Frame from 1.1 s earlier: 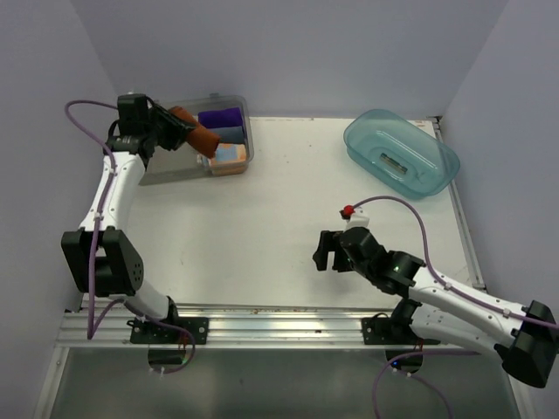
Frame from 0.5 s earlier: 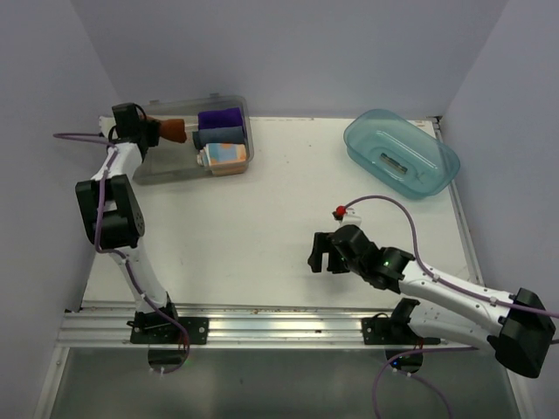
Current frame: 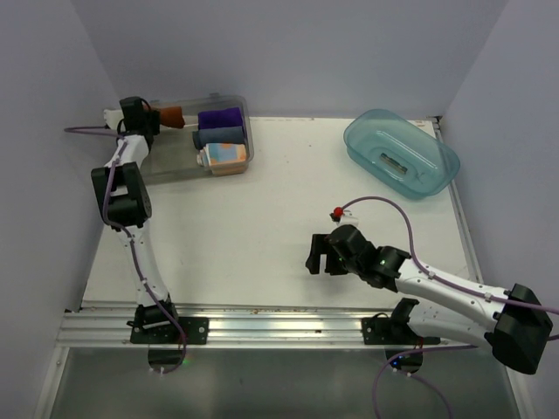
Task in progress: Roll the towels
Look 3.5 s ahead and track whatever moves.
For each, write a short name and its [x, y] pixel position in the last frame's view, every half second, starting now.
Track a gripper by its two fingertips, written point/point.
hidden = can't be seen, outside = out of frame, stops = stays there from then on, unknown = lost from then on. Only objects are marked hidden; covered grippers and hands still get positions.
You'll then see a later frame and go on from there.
robot's left gripper: [158, 120]/[158, 113] [162, 123]/[162, 117] [164, 125]/[163, 118] [164, 126]/[164, 111] [168, 133]/[167, 111] [167, 137]/[168, 112] [156, 132]/[162, 106] [197, 141]/[220, 124]
robot's right gripper: [307, 264]/[332, 262] [307, 264]/[332, 263] [307, 264]/[332, 263] [307, 264]/[332, 263] [307, 264]/[331, 263] [306, 261]/[331, 260] [311, 252]/[340, 250] [341, 225]/[375, 226]

